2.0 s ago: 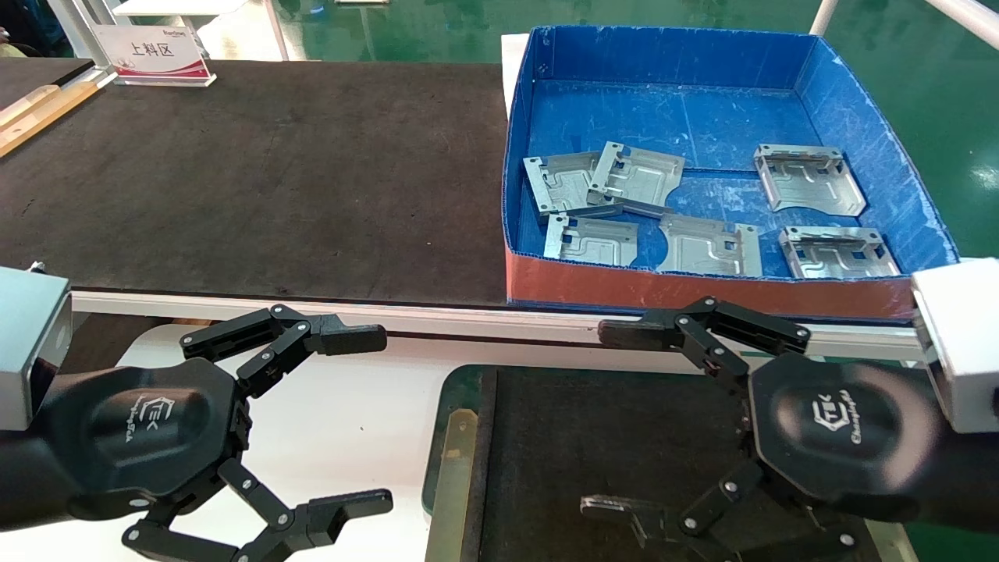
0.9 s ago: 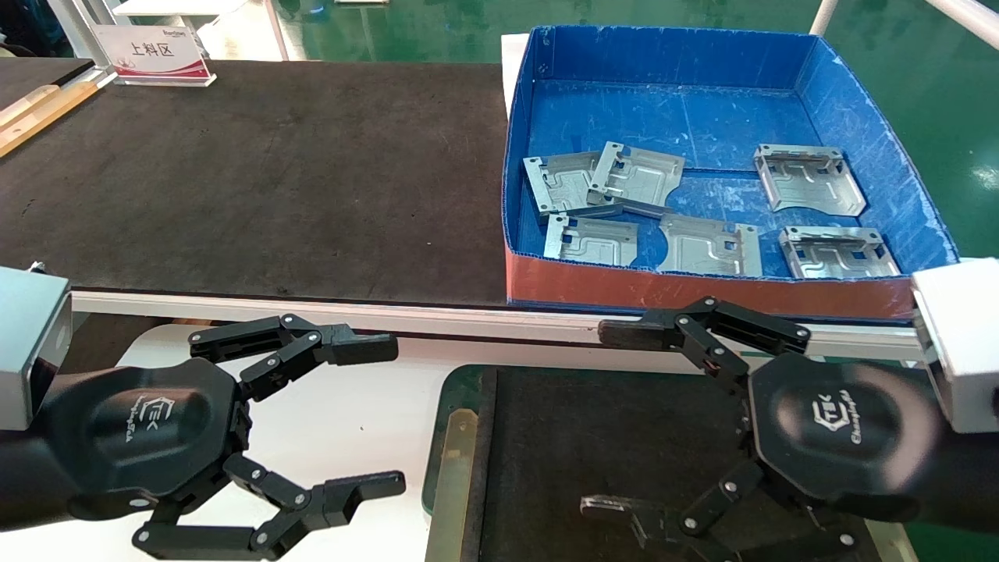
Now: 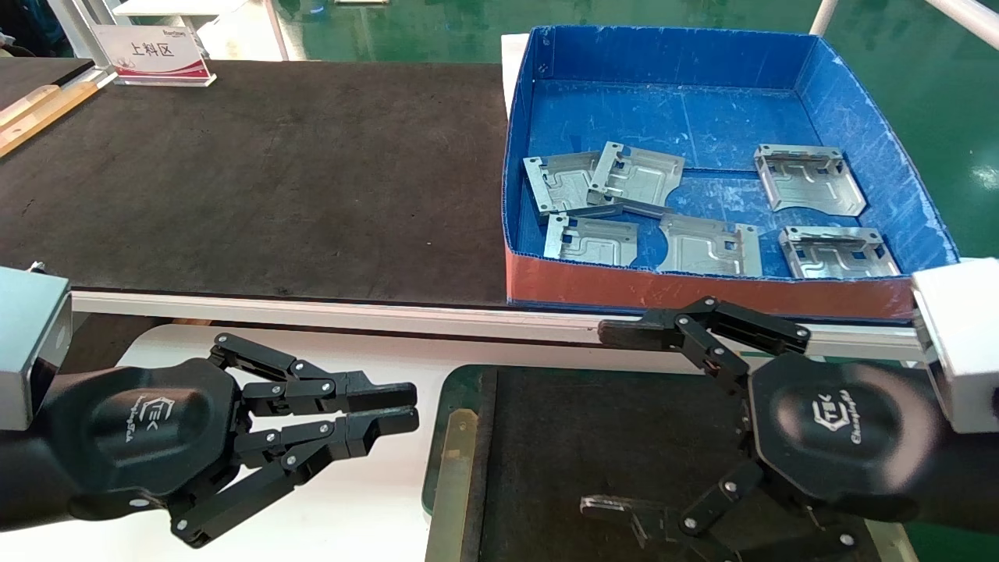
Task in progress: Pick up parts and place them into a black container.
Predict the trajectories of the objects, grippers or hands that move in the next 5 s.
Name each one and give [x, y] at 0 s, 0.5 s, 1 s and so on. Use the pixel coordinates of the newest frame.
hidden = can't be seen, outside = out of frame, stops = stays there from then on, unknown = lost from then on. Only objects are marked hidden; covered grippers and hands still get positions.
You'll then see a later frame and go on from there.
robot's left gripper: [347, 406] [347, 406] [347, 406] [340, 407] [328, 408] stops
robot's right gripper: [649, 426] [649, 426] [649, 425] [650, 412] [681, 255] [744, 154] [791, 111] [799, 102] [791, 141] [779, 164] [774, 174]

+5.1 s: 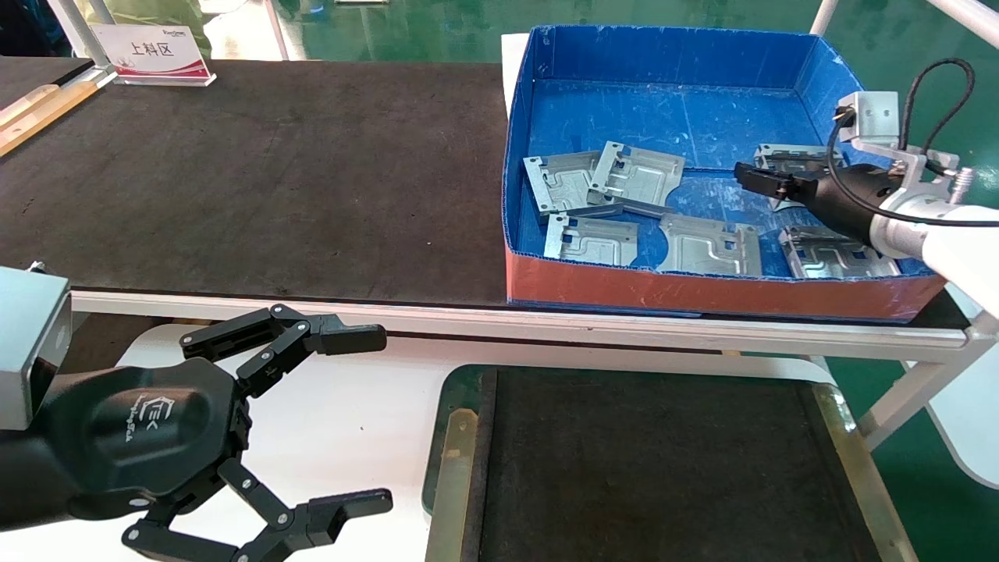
silver metal bracket: [810, 180] [809, 180] [798, 175] [796, 172] [799, 158] [802, 120] [740, 143] [677, 166] [619, 265] [584, 406] [565, 499]
robot's right gripper: [773, 173] [773, 178] [762, 181] [760, 182] [766, 176] [767, 130] [728, 144] [691, 178] [659, 311] [620, 461] outside

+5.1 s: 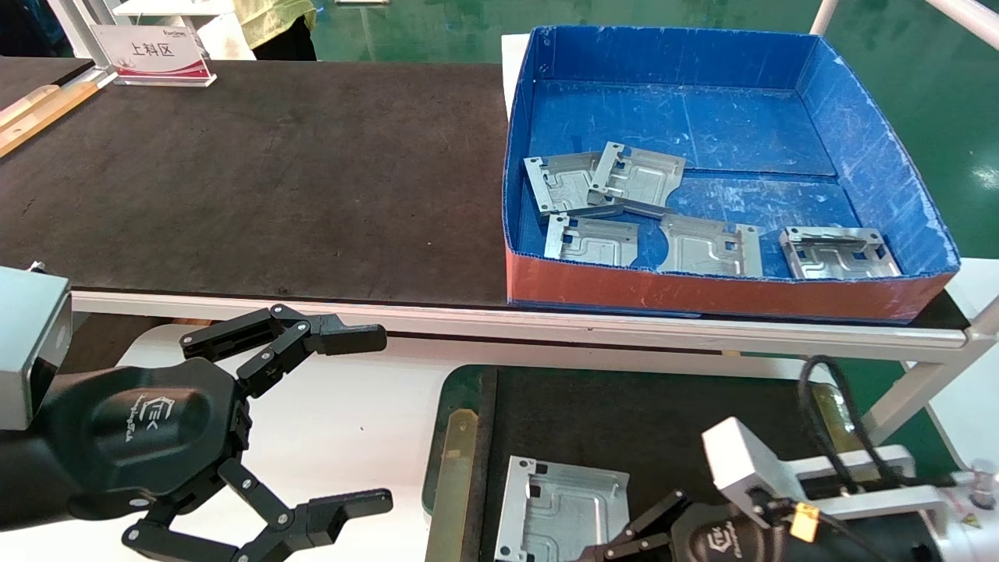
silver metal bracket: [562, 517] [573, 495] [581, 473] [569, 451] [555, 435] [543, 429] [540, 423] [537, 427] stops
robot's right gripper: outside [588, 539] [585, 516] [569, 500] [559, 466] [549, 477] [543, 465] [537, 471] [547, 449] [556, 392] [603, 304]

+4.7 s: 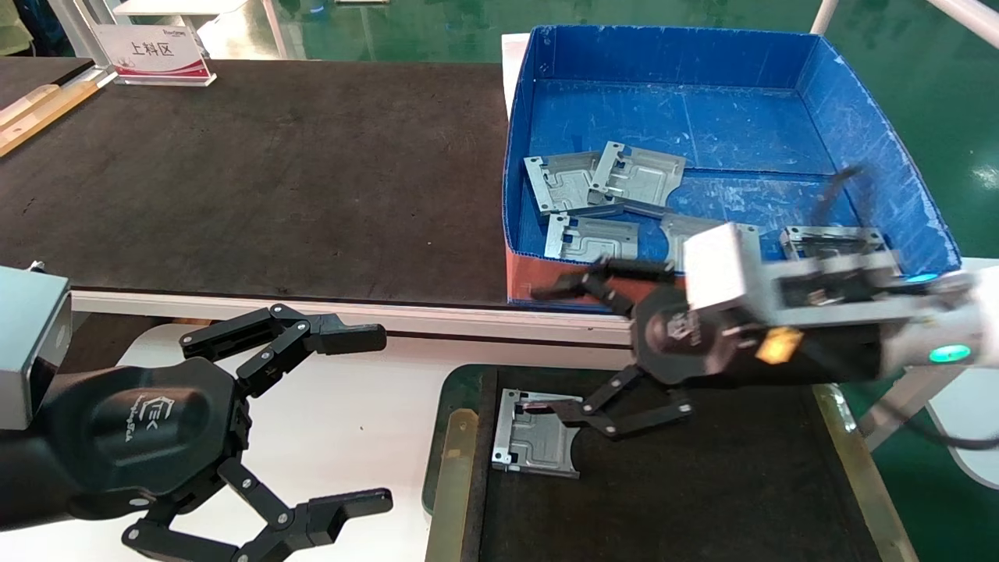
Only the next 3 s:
robot's right gripper: [560, 353] [599, 310] [599, 332] [608, 358] [624, 385] [644, 416] [652, 428]

